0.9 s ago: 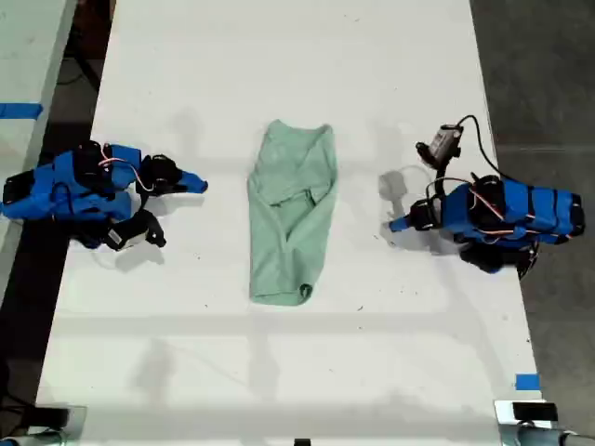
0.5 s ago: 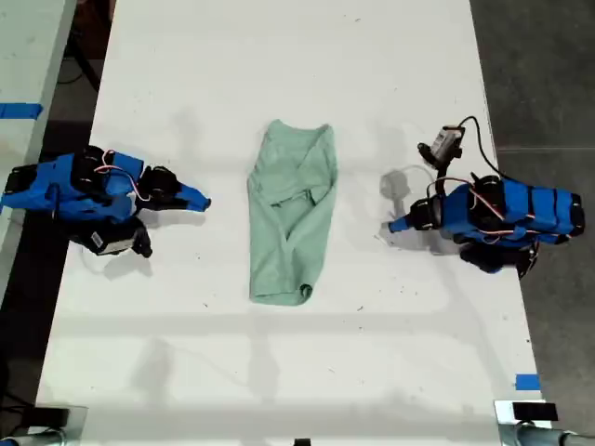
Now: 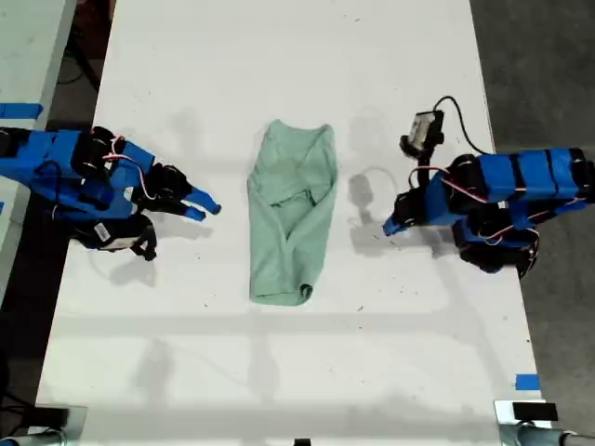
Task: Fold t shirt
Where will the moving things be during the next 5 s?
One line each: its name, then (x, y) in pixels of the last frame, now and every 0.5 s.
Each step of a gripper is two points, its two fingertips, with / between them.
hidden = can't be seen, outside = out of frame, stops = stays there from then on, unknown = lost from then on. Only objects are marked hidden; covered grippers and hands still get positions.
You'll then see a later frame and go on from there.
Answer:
green t-shirt: (291, 211) (291, 211) (291, 211) (291, 213) (285, 240) (284, 216) (288, 207) stops
robot's left gripper: (210, 216)/(216, 213) (241, 274)/(259, 271) (261, 298)/(279, 299) (264, 296)/(264, 296) (256, 321)/(257, 321) (249, 229)/(250, 229) (225, 141)/(236, 138) (192, 147)/(195, 144) (198, 244)/(199, 243) (192, 249)/(192, 249) (192, 251)/(192, 252)
robot's right gripper: (392, 230)/(390, 230) (325, 254)/(308, 258) (318, 266)/(299, 273) (315, 278)/(303, 283) (307, 305)/(305, 306) (309, 223)/(308, 224) (337, 149)/(315, 154) (387, 171)/(371, 173) (405, 248)/(404, 248) (401, 254)/(400, 256) (401, 253)/(400, 256)

